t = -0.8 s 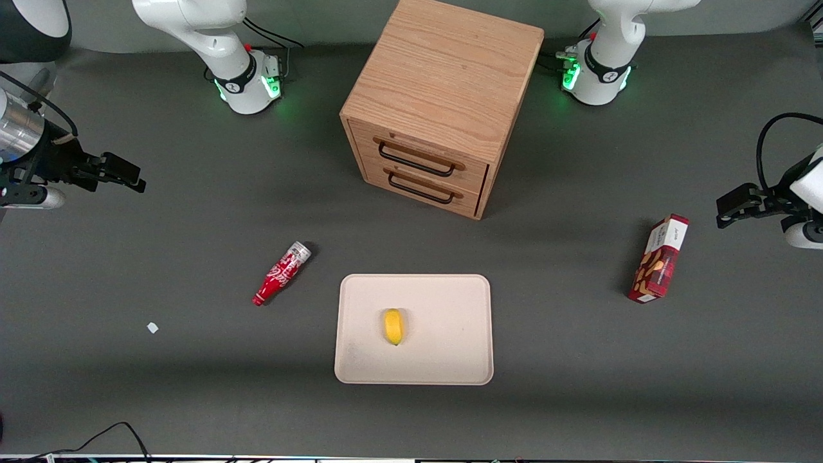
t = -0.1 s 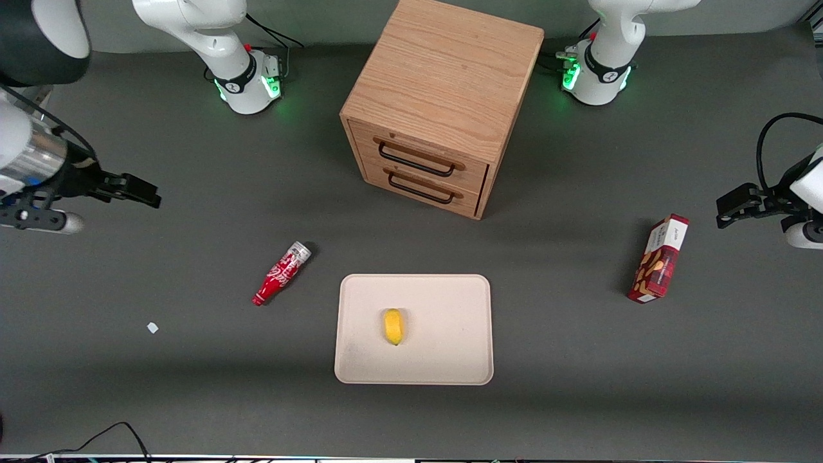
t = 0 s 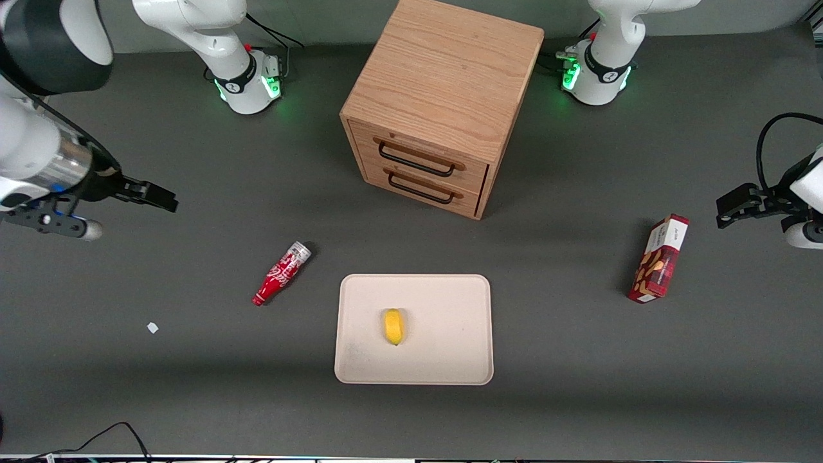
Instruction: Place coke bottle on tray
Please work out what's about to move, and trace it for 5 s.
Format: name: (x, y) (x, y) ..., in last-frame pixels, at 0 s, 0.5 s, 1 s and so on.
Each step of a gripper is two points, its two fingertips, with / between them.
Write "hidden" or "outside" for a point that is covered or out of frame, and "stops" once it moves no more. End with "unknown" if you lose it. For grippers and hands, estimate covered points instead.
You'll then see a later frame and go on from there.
red coke bottle: (282, 273) (282, 273) (282, 273) (282, 273) (282, 273) (272, 269) (262, 264) (245, 257) (227, 252) (282, 284) (328, 309)
gripper: (132, 198)/(175, 207) (212, 220)/(248, 233) (242, 241)/(272, 254) (263, 260)/(290, 277) (277, 264)/(299, 284) (282, 270)/(296, 281) (276, 270)/(290, 282) (244, 247)/(261, 260) (204, 235)/(226, 249) (278, 272)/(301, 277) (321, 305)/(343, 305)

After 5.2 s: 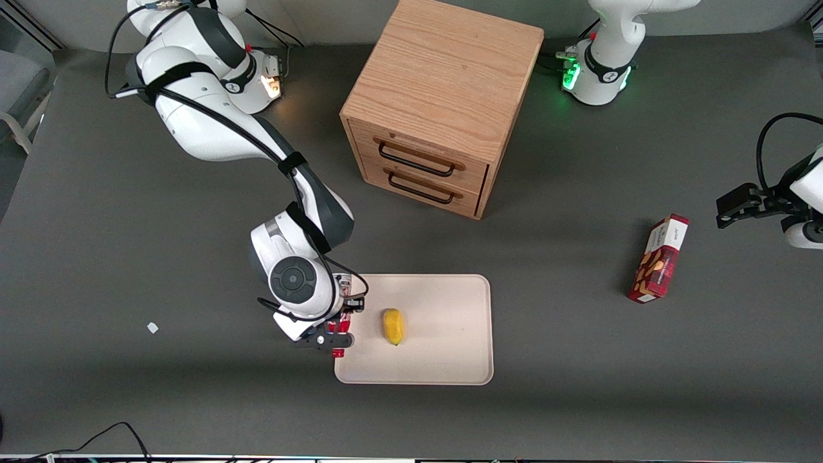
red coke bottle: (341, 315) (347, 327) (349, 329) (354, 329) (359, 329) (359, 329) (363, 329) (374, 329) stops
gripper: (330, 309)/(351, 309) (336, 322)/(356, 323) (338, 326)/(359, 326) (330, 325)/(366, 326) (330, 325)/(366, 326) (329, 325)/(364, 326) (308, 305)/(347, 309) (244, 272)/(287, 277) (167, 238)/(211, 236) (130, 202)/(174, 199) (118, 162)/(161, 159)

